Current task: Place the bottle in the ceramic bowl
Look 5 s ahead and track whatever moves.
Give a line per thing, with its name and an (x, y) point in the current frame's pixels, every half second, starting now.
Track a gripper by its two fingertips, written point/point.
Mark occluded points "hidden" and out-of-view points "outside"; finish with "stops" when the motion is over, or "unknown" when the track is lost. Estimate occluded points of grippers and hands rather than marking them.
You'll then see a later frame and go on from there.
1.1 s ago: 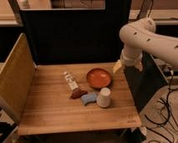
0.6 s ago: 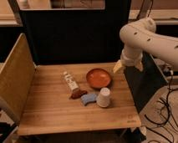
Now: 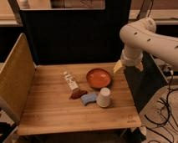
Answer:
robot's right gripper: (116, 74)/(138, 70) (116, 74)/(138, 70) (109, 72)/(130, 66) (87, 67)/(104, 57) (71, 68)/(88, 60) (66, 71)/(82, 64) (67, 70)/(83, 62) (61, 74)/(74, 64) (61, 77)/(73, 67) (64, 80)/(77, 71) (64, 81)/(77, 73)

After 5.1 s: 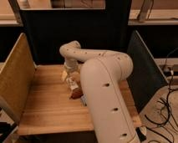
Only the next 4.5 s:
clear plastic bottle with white label: (71, 82) (71, 82) (71, 82) (69, 83) (70, 78) (78, 70) (89, 69) (93, 70) stops
robot's right gripper: (64, 82)/(78, 74) (65, 86)/(78, 79) (63, 87)/(76, 80) (64, 87)/(72, 83) (68, 81)/(70, 81) (77, 69)/(78, 69) (89, 69)/(90, 69) (92, 71)/(95, 70) (86, 72)/(99, 70) (85, 72)/(101, 69)

